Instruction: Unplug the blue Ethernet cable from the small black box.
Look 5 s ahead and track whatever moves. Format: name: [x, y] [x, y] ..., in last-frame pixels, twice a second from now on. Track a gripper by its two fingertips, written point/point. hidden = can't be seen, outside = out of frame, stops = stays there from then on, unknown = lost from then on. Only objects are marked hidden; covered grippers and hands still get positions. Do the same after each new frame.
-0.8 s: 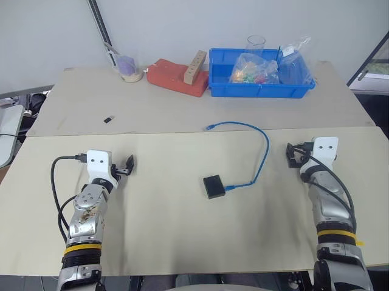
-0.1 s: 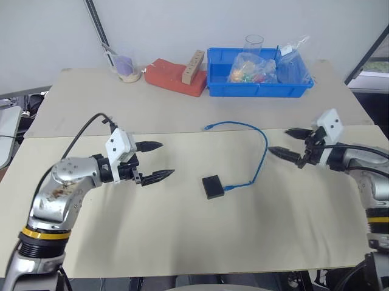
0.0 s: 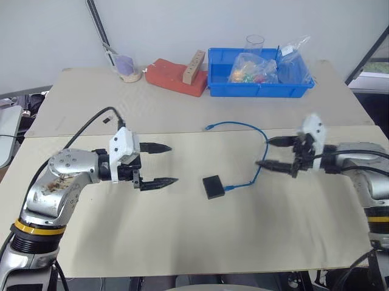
small black box: [213, 187] [213, 184] [213, 182] [208, 169] [198, 150] [193, 145] [194, 149] [196, 152] [197, 153] stops
blue Ethernet cable: [247, 153] [247, 153] [248, 152] [246, 146] [241, 137] [239, 134] [238, 136] [238, 137] stops
left gripper: [172, 149]/[179, 179] [180, 160]/[181, 193] [187, 170]/[184, 207] [187, 161]/[187, 193] [188, 144]/[194, 164] [193, 143]/[197, 153] [196, 149]/[199, 156] [198, 152]/[200, 159] [199, 154]/[201, 161] stops
right gripper: [266, 141]/[255, 162] [251, 159]/[244, 173] [236, 176]/[234, 184] [226, 171]/[225, 176] [218, 151]/[218, 156] [214, 144]/[214, 150] [215, 139]/[214, 157] [213, 142]/[212, 163] [210, 150]/[210, 163] [210, 154]/[209, 163] [212, 156]/[210, 164]

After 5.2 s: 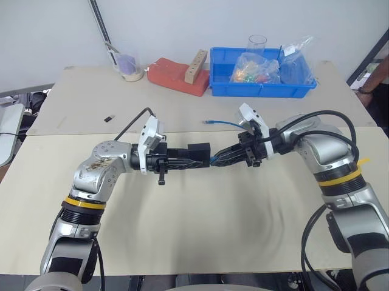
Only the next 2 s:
small black box: [199, 155] [187, 155] [179, 151] [172, 148] [172, 148]
blue Ethernet cable: [239, 139] [254, 144] [252, 148] stops
left gripper: [201, 156]/[203, 162] [189, 155]/[191, 162] [181, 152]/[184, 157] [172, 146]/[178, 152] [170, 145]/[177, 153]
right gripper: [213, 157]/[211, 164] [235, 163]/[234, 168] [232, 153]/[226, 170] [231, 134]/[219, 157] [231, 132]/[217, 155]

